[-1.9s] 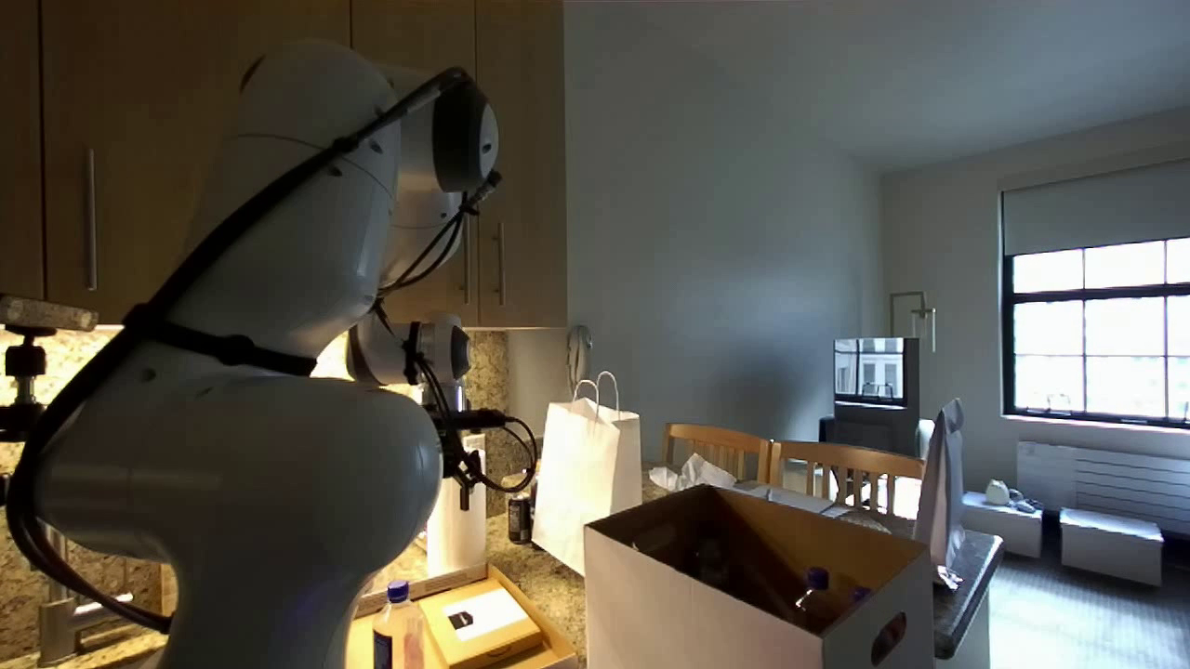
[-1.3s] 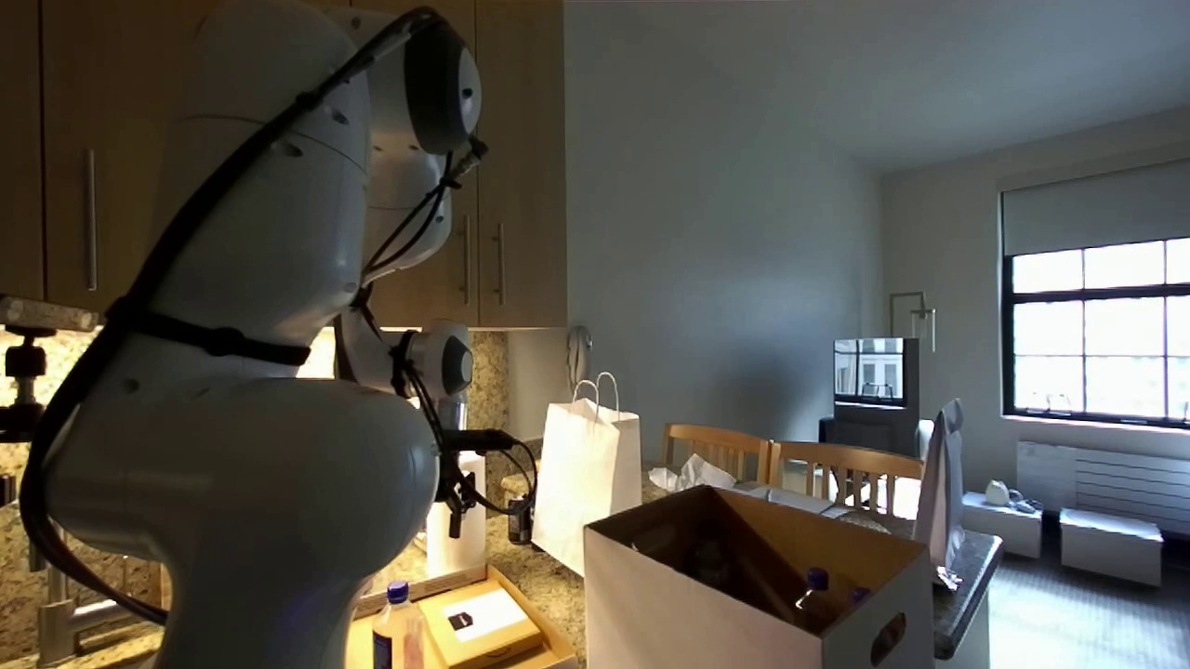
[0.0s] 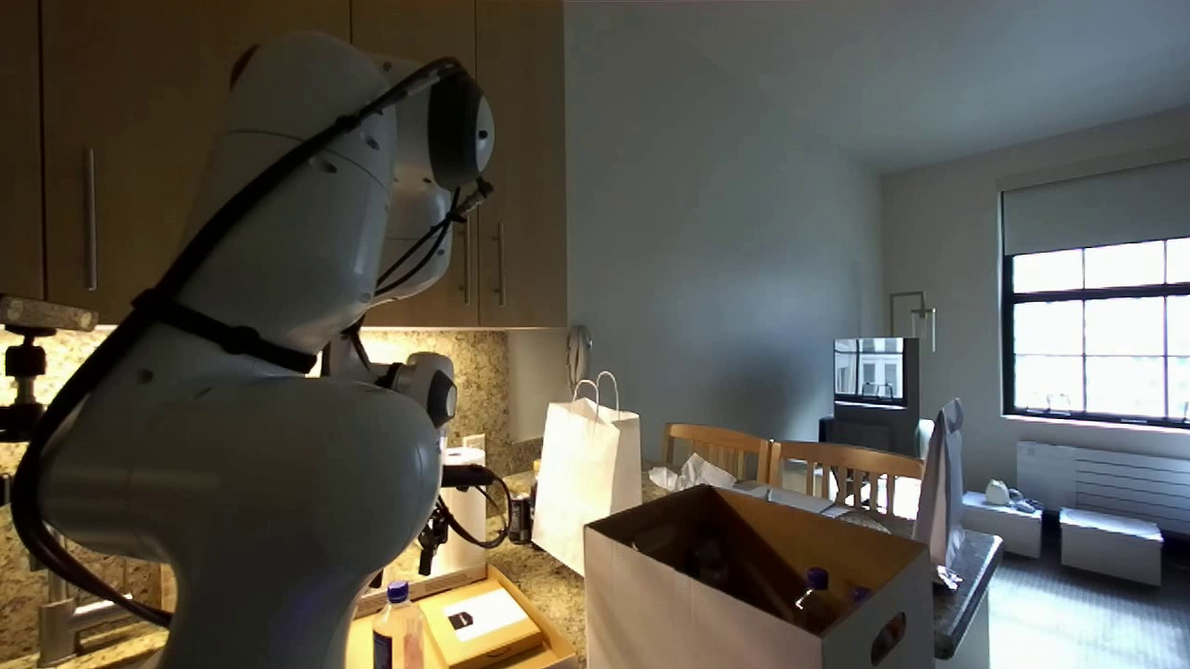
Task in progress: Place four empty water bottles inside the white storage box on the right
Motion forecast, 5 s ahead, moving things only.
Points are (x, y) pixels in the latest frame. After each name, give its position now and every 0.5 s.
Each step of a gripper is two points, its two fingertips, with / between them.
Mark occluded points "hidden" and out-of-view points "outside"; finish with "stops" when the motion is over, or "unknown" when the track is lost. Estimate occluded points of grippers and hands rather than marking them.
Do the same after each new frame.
clear water bottle with blue cap: (398, 643) (398, 643) (400, 641) (400, 639) (403, 625) (416, 586) (447, 517) (494, 456) (549, 405) (602, 386) (650, 396)
gripper: (423, 575)/(376, 586) (420, 582)/(374, 593) (413, 595)/(388, 602) (414, 595)/(398, 600) (417, 589)/(401, 588) (429, 541)/(413, 542) (452, 473)/(436, 476) (498, 399)/(481, 401) (553, 351)/(535, 352) (612, 332)/(592, 333) (660, 350)/(639, 348)

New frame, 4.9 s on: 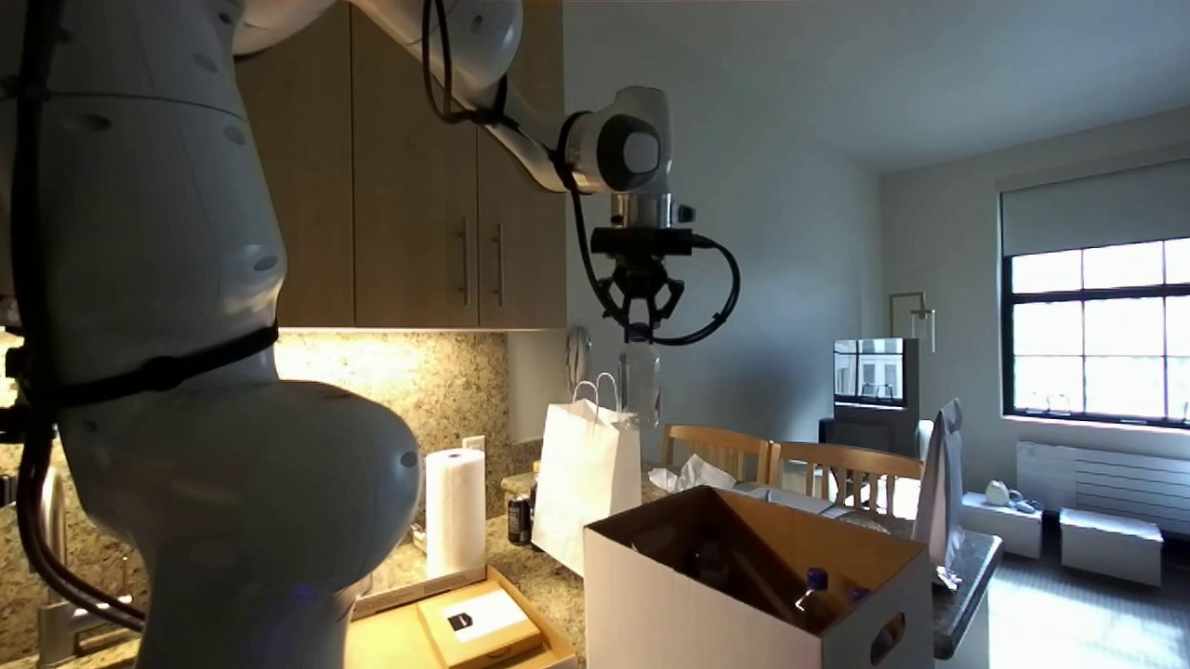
clear water bottle with blue cap: (640, 387) (677, 422) (716, 458) (751, 494) (763, 528) (756, 580) (752, 602) (744, 612) (721, 623) (746, 630) (793, 649)
gripper: (649, 342)/(629, 341) (691, 370)/(669, 367) (732, 414)/(710, 407) (772, 448)/(749, 441) (774, 477)/(751, 473) (771, 532)/(749, 525) (770, 558)/(747, 549) (763, 563)/(741, 554) (739, 578)/(717, 569) (753, 576)/(732, 568) (834, 600)/(810, 590)

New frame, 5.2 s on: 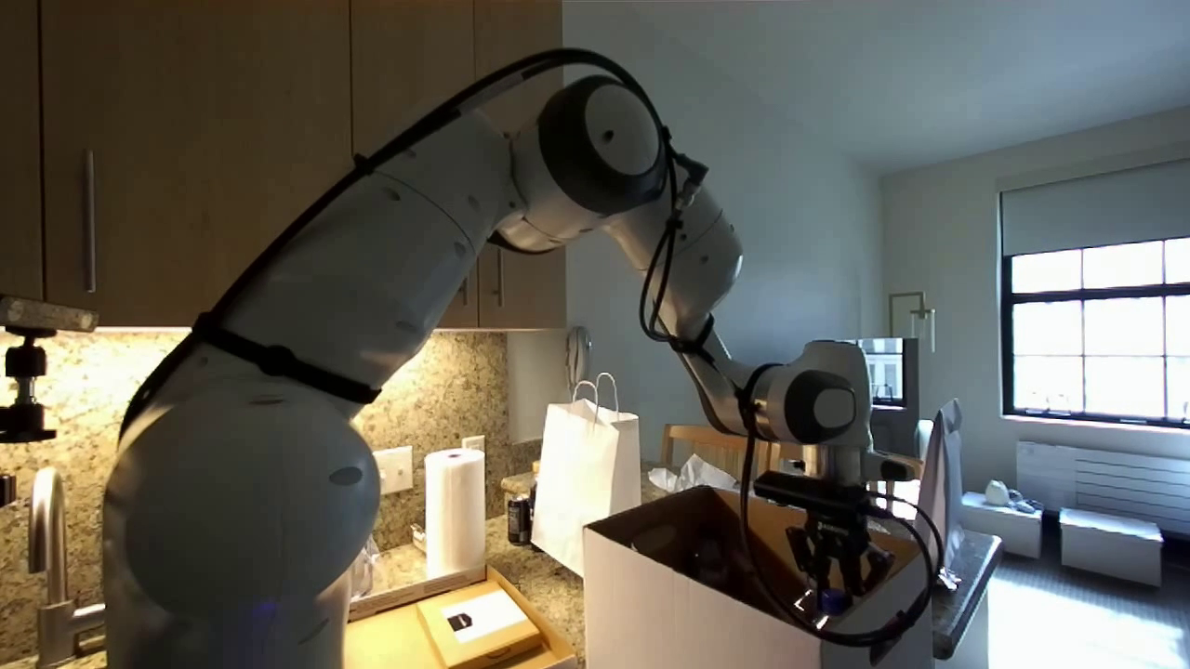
gripper: (850, 617)/(826, 607) (855, 636)/(832, 626) (857, 633)/(834, 623) (857, 636)/(834, 626) (857, 636)/(833, 626) (862, 640)/(825, 624) (868, 621)/(807, 596) (857, 549)/(796, 529) (846, 500)/(783, 483) (830, 492)/(766, 476) (822, 492)/(757, 477)

